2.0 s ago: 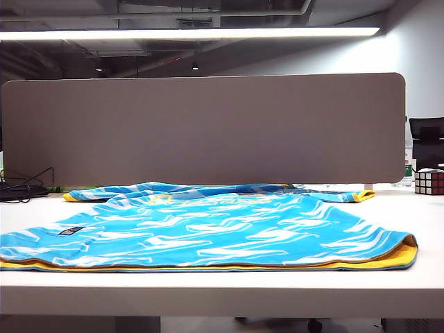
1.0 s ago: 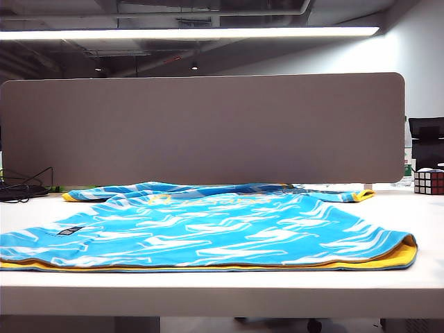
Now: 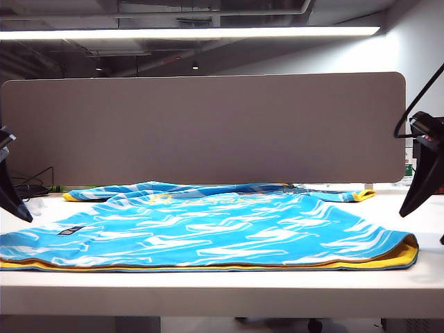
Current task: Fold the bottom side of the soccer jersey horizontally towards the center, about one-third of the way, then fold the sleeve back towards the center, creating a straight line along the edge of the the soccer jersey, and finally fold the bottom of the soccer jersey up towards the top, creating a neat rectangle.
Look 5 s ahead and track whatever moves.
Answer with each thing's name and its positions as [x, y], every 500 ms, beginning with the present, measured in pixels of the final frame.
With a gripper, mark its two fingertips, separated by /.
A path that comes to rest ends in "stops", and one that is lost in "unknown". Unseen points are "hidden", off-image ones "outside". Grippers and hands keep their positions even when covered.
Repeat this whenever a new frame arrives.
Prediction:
blue and yellow soccer jersey: [208, 228] [208, 228] [205, 228] [199, 227] [195, 224] [206, 203] [211, 185] [203, 202] [198, 222] stops
robot's left gripper: outside/[27, 227] outside/[24, 228] [1, 259]/[39, 236] [42, 259]/[44, 258] outside/[1, 215] outside outside [63, 136]/[67, 135] outside/[28, 146] outside/[3, 188] outside/[26, 208]
robot's right gripper: [403, 216]/outside [393, 223]/[434, 252] [366, 227]/[404, 255] [354, 250]/[364, 258] [382, 194]/[384, 196] outside [430, 26]/[432, 28] [327, 119]/[329, 120] [349, 121]/[371, 131] [397, 170]/[428, 184] [391, 200]/[421, 215]

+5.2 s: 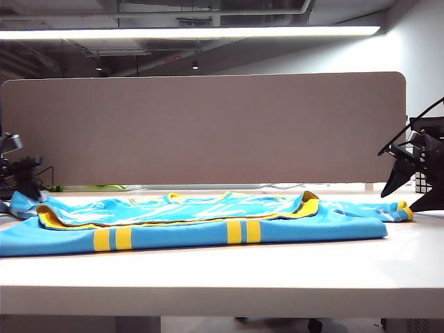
blue and yellow soccer jersey: [198, 222] [198, 221] [192, 208] [193, 212] [195, 221] [194, 222] [193, 222] [190, 222] [187, 222] [188, 216] [195, 185]
robot's left gripper: [13, 215]/[44, 204] [54, 214]/[57, 212] [91, 126]/[93, 125] [107, 179]/[110, 178] [122, 178]/[151, 156] [32, 114]/[73, 86] outside/[3, 203] outside/[21, 221] [20, 263]/[30, 253] [0, 253]/[5, 249] outside
robot's right gripper: [385, 201]/[413, 216] [383, 212]/[385, 213] [348, 140]/[350, 141] [263, 161]/[265, 162] [235, 147]/[254, 161] [292, 73]/[313, 89] [377, 180]/[417, 207] [341, 216]/[376, 248] [346, 242]/[347, 243] [362, 234]/[364, 235] [395, 113]/[398, 115]

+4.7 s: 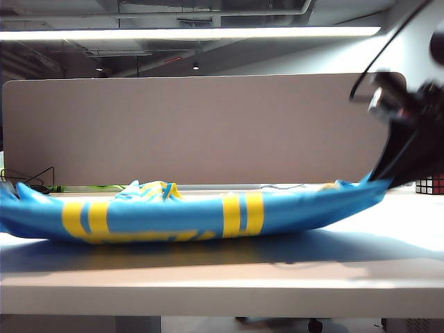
blue and yellow soccer jersey: [189, 212] [198, 172] [197, 169] [192, 200] [191, 213] stops
robot's left gripper: outside outside [46, 102]/[49, 99] [80, 137]/[105, 112] [87, 75]/[93, 66] [53, 4]/[55, 2] outside outside outside outside outside
robot's right gripper: [370, 196]/[372, 198] [401, 92]/[403, 94] [332, 108]/[334, 110] [299, 103]/[323, 123] [314, 59]/[328, 73] [357, 15]/[358, 16] outside outside outside outside outside

